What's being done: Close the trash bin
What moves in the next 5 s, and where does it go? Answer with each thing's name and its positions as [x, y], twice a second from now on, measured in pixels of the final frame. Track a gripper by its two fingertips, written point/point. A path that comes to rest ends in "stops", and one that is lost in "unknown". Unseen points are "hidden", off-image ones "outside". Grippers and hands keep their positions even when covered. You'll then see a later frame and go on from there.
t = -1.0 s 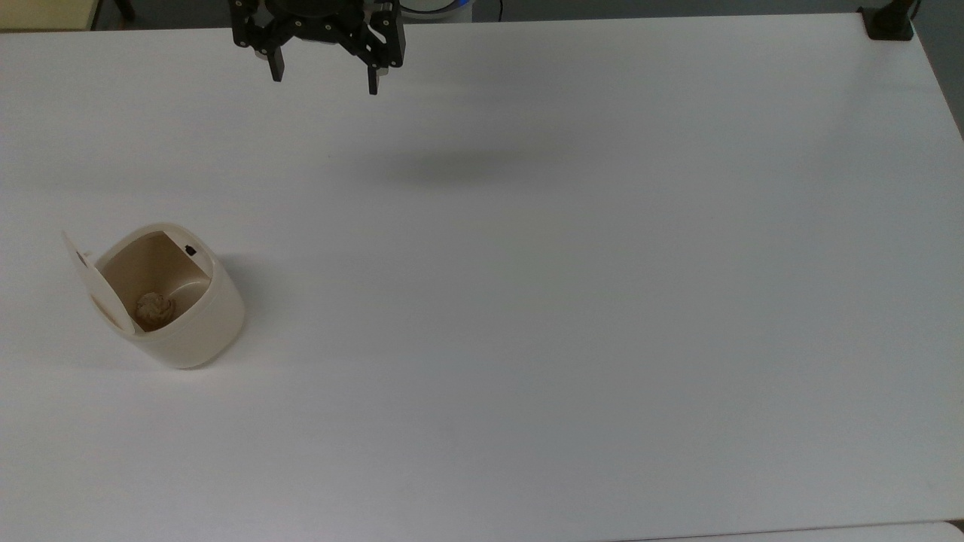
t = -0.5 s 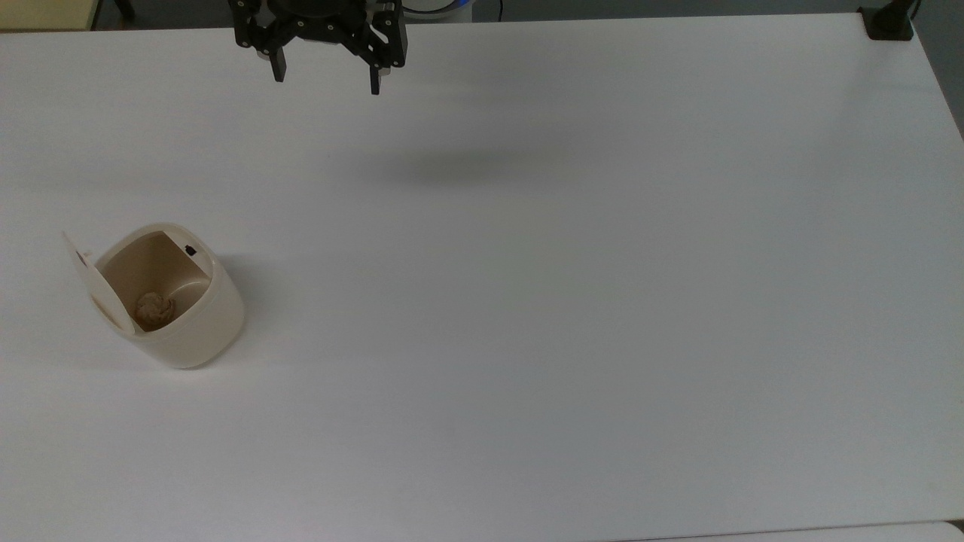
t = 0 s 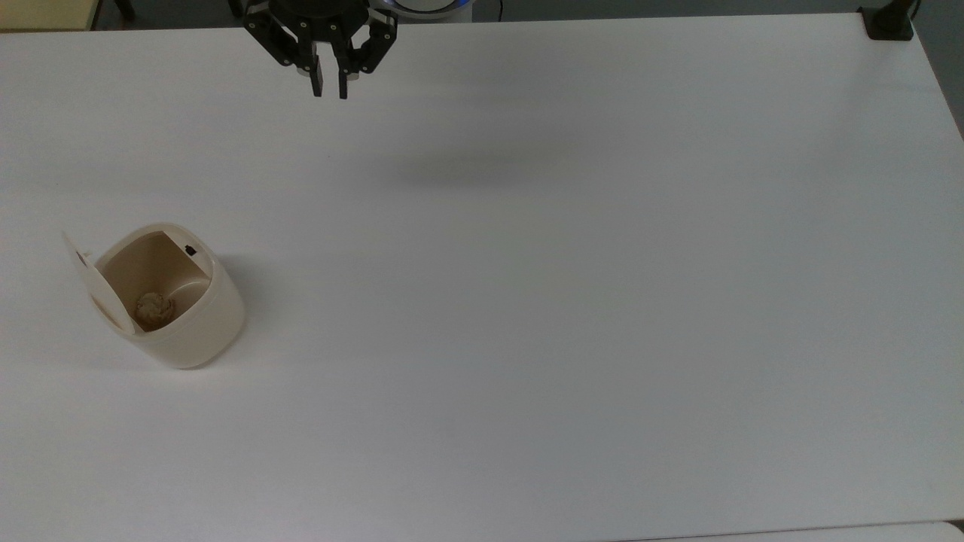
gripper: [319, 92]/[343, 94] [311, 115]/[312, 115] [175, 183]/[175, 183] [63, 214]/[63, 215] [32, 257]/[32, 257] [91, 269]/[91, 269] [156, 267]/[157, 267] [166, 268]/[167, 268] [166, 269]/[166, 269] [234, 220]/[235, 220] [348, 122]/[349, 123]

